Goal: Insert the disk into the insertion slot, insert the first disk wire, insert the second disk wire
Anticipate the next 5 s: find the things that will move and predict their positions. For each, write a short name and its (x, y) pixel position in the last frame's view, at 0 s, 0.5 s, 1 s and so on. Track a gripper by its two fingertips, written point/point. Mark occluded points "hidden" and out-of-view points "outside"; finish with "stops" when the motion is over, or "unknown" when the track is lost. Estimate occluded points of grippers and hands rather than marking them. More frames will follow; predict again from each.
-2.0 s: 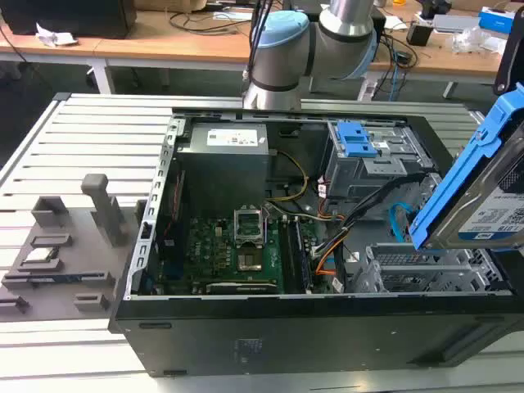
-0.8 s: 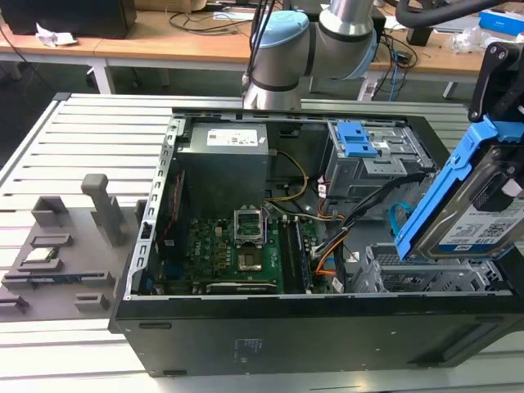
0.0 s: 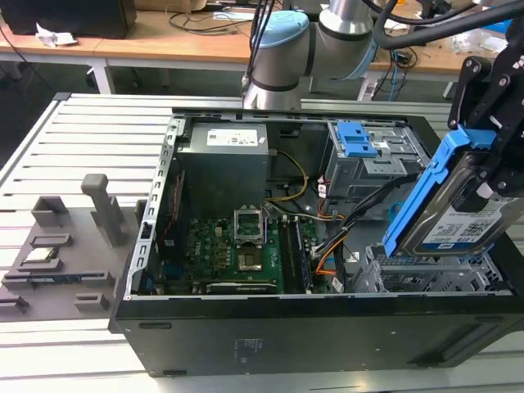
hard disk in blue caddy: (472, 196) (465, 201) (457, 207) (455, 211) (451, 216) (446, 222) (441, 229) (437, 235) (432, 242) (417, 262) (413, 269)
black two-finger gripper: (455, 191)/(463, 206) (448, 196)/(456, 212) (441, 201)/(449, 217) (438, 205)/(446, 220) (436, 209)/(444, 224) (432, 215)/(439, 230) (426, 224)/(433, 238) (421, 231)/(428, 245) (418, 231)/(426, 248) (415, 223)/(429, 250) (416, 221)/(431, 245)

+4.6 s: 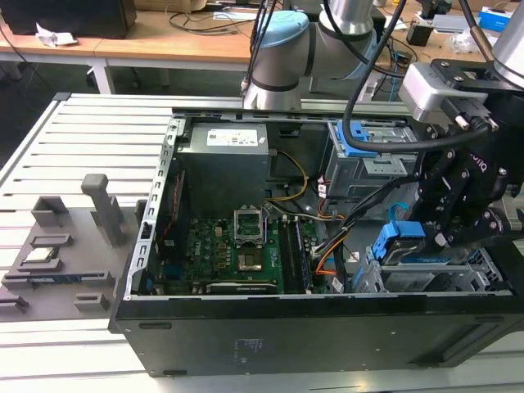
hard disk in blue caddy: (417, 264) (413, 270) (410, 273) stops
black two-finger gripper: (415, 223)/(429, 250) (416, 221)/(432, 244) (418, 220)/(430, 236) (420, 222)/(426, 228) (421, 223)/(426, 228) (433, 221)/(439, 228) (442, 219)/(448, 227) (440, 215)/(446, 222) (430, 211)/(434, 218) stops

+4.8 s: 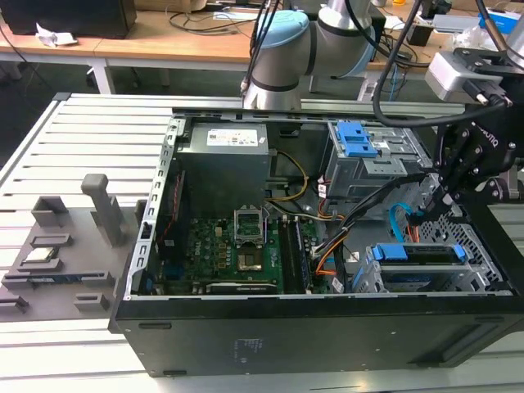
black two-finger gripper: (427, 211)/(431, 218) (426, 211)/(431, 219) (425, 210)/(432, 220) (423, 210)/(433, 221) (424, 211)/(432, 221) (425, 214)/(431, 222) (426, 216)/(430, 222) (428, 224)/(432, 230) (431, 234)/(436, 240) (432, 237)/(437, 243) (433, 240)/(437, 246)

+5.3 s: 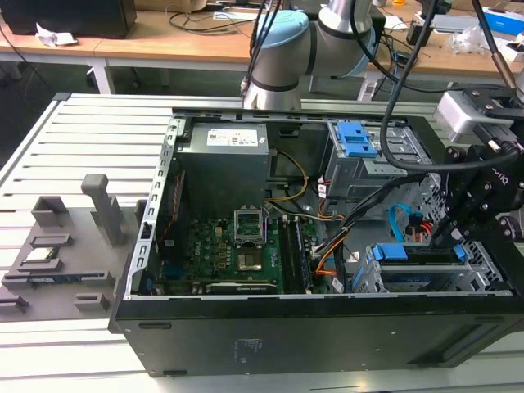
black two-finger gripper: (434, 242)/(438, 247) (433, 244)/(437, 249) (432, 244)/(436, 250) (431, 245)/(436, 251) (431, 247)/(436, 253) (438, 235)/(443, 241) (447, 219)/(452, 226) (450, 211)/(456, 220) (449, 208)/(457, 220) (448, 205)/(458, 220) (437, 206)/(448, 222)

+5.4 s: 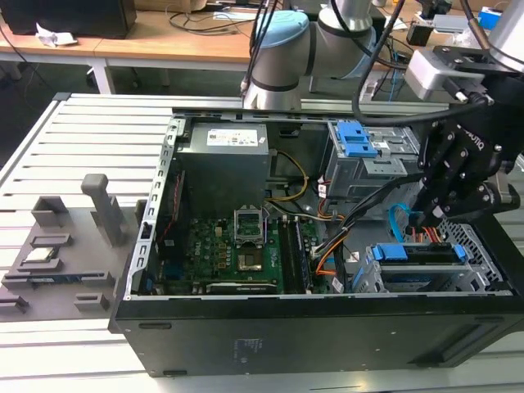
black two-finger gripper: (416, 211)/(427, 225) (411, 213)/(420, 228) (405, 215)/(414, 232) (406, 218)/(413, 232) (406, 222)/(412, 232) (408, 226)/(413, 233) (412, 232)/(417, 239) (416, 236)/(420, 243) (418, 239)/(423, 245) stops

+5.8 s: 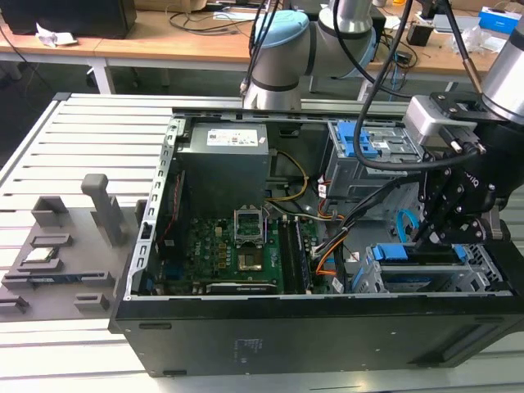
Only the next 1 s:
black two-finger gripper: (416, 245)/(421, 251) (419, 238)/(426, 247) (423, 231)/(431, 243)

